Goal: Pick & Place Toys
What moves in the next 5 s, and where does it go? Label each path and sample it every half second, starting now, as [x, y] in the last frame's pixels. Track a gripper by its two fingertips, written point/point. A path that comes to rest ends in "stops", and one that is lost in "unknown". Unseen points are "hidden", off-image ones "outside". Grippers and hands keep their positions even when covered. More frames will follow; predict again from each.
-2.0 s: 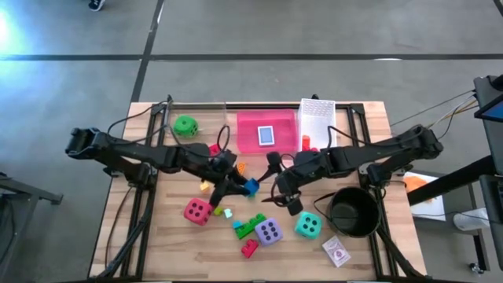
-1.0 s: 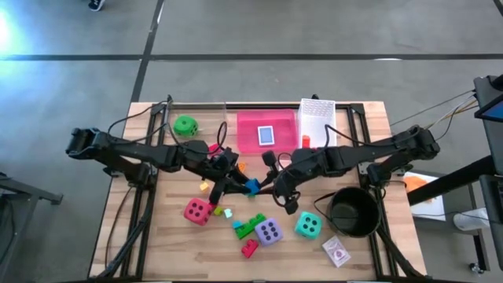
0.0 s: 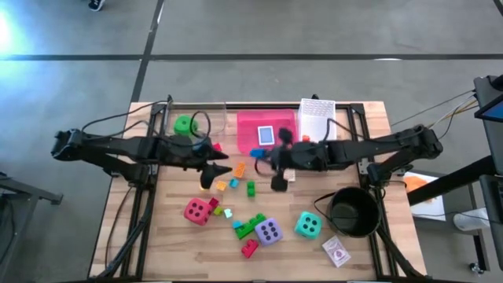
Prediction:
robot's left gripper: [228, 157]/[231, 169] [208, 150]/[216, 160] [203, 149]/[212, 160] [203, 150]/[212, 161] [203, 150]/[212, 161] [203, 150]/[212, 161] [203, 150]/[212, 161] [203, 150]/[212, 161] [204, 150]/[214, 160] [204, 150]/[214, 160] [210, 154]/[217, 166]
robot's right gripper: [258, 158]/[259, 157] [302, 128]/[302, 127] [316, 128]/[316, 127] [311, 133]/[311, 133] [309, 137]/[309, 136] [308, 138]/[309, 137] [308, 138]/[309, 137] [307, 140]/[312, 135] [308, 139]/[314, 133] [308, 144]/[315, 137] [288, 162]/[293, 152]

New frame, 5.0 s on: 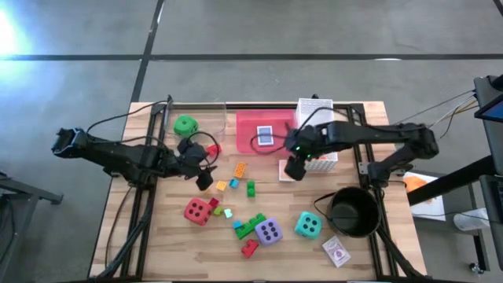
robot's right gripper: [288, 162]/[293, 152] [287, 176]/[285, 165] [279, 182]/[284, 172] [277, 188]/[285, 181] [276, 185]/[286, 181] [280, 186]/[290, 182] [281, 187]/[298, 182] [276, 181]/[294, 176] [280, 177]/[298, 175] [278, 175]/[296, 173] [276, 176]/[294, 174]

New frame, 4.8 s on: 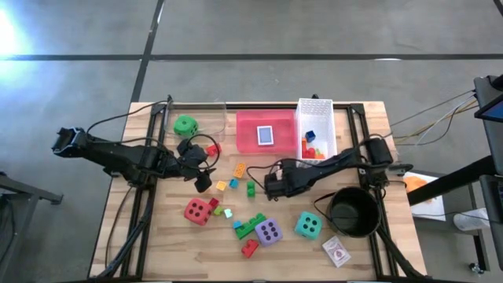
orange card deck: [284, 171] [281, 172] [281, 172] [275, 164] [268, 156] hidden hidden hidden [262, 135] stops
robot's right gripper: [277, 176]/[294, 174] [277, 176]/[294, 174] [278, 176]/[292, 174] [274, 179]/[288, 175] [265, 170]/[279, 164] [268, 141]/[282, 134] [263, 138]/[275, 130] [259, 144]/[270, 137] stops

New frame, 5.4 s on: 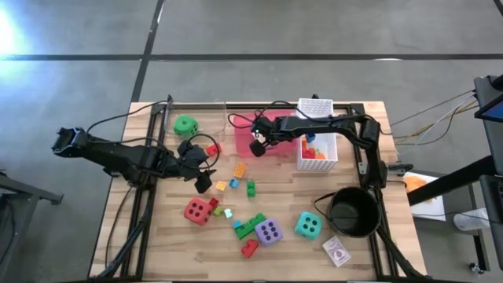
robot's left gripper: [209, 158]/[216, 170] [211, 157]/[218, 170] [217, 156]/[222, 171] [219, 160]/[221, 176] [213, 161]/[214, 177] stops
robot's right gripper: [259, 145]/[272, 135] [261, 153]/[274, 140] [254, 183]/[270, 173] [246, 187]/[262, 178] [246, 190]/[263, 181] [245, 193]/[261, 184] [249, 191]/[259, 185] [255, 189]/[260, 187] [262, 184]/[266, 180] [279, 158]/[284, 155] [305, 136]/[310, 134]

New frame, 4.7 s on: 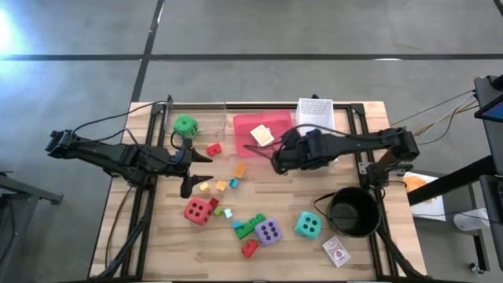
short green toy block: hidden [312, 138] hidden hidden hidden hidden hidden hidden hidden hidden [316, 127]
robot's left gripper: [213, 161]/[213, 177] [213, 161]/[213, 177] [213, 161]/[214, 177] [213, 161]/[214, 177] [213, 161]/[214, 177] [213, 161]/[214, 177] [213, 161]/[214, 177] [213, 161]/[214, 177] [212, 158]/[214, 174] [216, 160]/[219, 174] [197, 172]/[204, 184]
robot's right gripper: [289, 147]/[294, 144] [315, 136]/[320, 134] [315, 144]/[320, 143] [316, 145]/[321, 143] [315, 150]/[320, 147] [316, 149]/[320, 147] [313, 151]/[324, 145] [311, 152]/[326, 144] [307, 151]/[321, 143] [298, 159]/[310, 148] [288, 172]/[299, 159]

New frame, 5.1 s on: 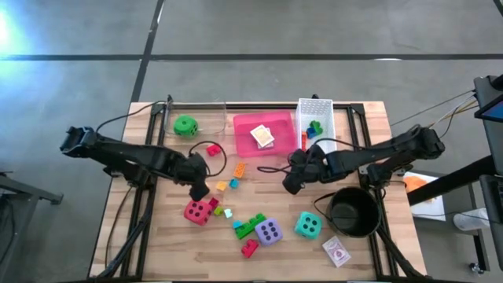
robot's left gripper: [194, 174]/[203, 185] [188, 194]/[198, 203] [187, 200]/[196, 209] [191, 203]/[199, 212] [190, 200]/[201, 212] [190, 201]/[200, 211] [186, 198]/[196, 209] [186, 197]/[198, 209] [190, 199]/[201, 209] [195, 208]/[204, 217] [197, 211]/[202, 216]

